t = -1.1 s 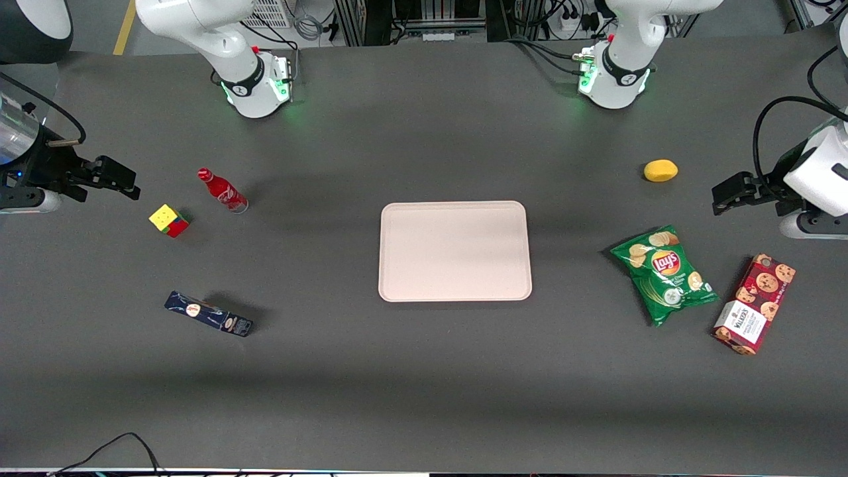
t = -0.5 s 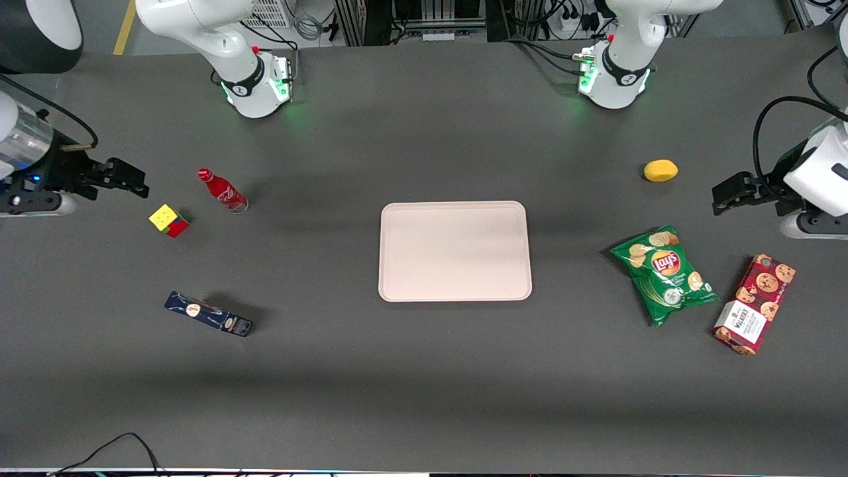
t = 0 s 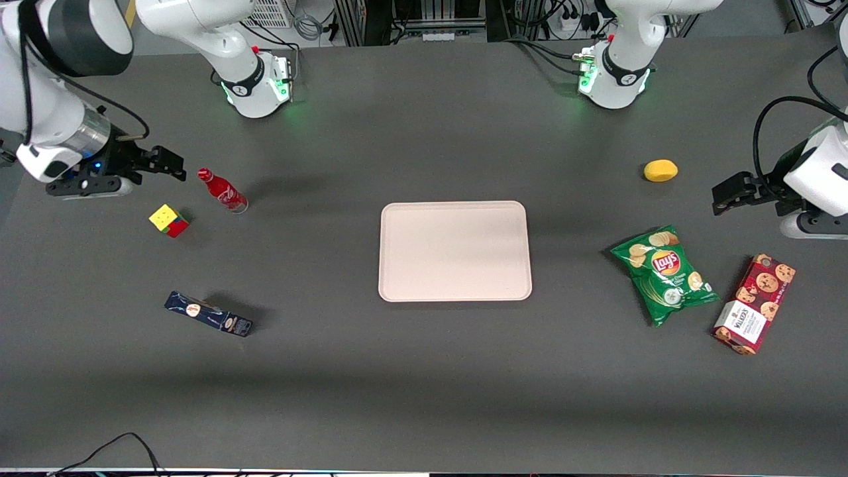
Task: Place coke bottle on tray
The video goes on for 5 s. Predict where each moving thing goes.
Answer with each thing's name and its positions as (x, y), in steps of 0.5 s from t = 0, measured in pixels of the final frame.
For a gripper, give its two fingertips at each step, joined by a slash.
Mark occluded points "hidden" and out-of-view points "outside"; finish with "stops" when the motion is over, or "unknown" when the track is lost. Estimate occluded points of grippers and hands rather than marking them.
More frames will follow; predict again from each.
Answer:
red coke bottle: (225, 192) (225, 192) (225, 192) (225, 192) (225, 192) (224, 193) (223, 193) (222, 193) (217, 195) (200, 199) (205, 203)
gripper: (142, 181)/(182, 177) (169, 175)/(207, 170) (181, 179)/(217, 174) (185, 182)/(221, 177) (185, 181)/(220, 175) (186, 181)/(219, 175) (190, 181)/(217, 176) (200, 181)/(211, 179) (198, 180)/(210, 178) (173, 184)/(186, 182) (171, 184)/(187, 181)

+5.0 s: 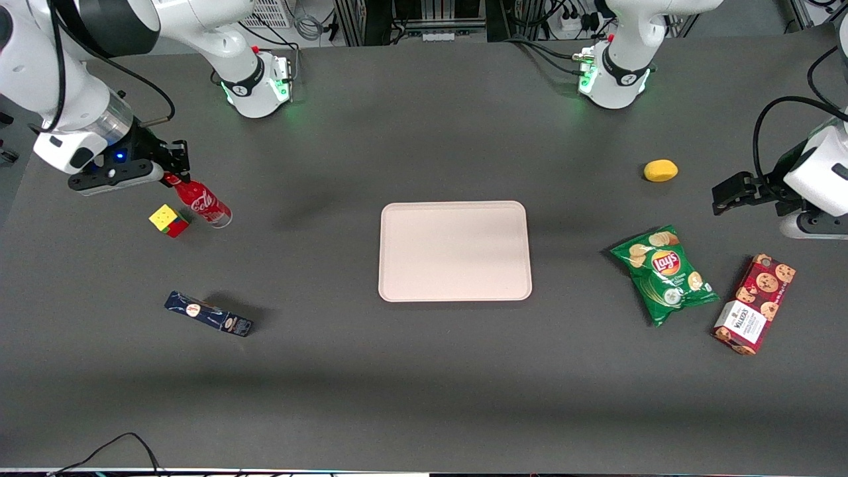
red coke bottle: (201, 201) (246, 219) (342, 223) (387, 238) (400, 244) stops
gripper: (172, 183)/(187, 180) (211, 198)/(228, 194) (321, 202)/(336, 200) (374, 221)/(388, 220) (390, 232)/(404, 232) (389, 231)/(402, 231) (385, 233)/(403, 233) (366, 237)/(406, 237) (278, 237)/(324, 239) (183, 212)/(227, 212) (129, 182)/(170, 179)

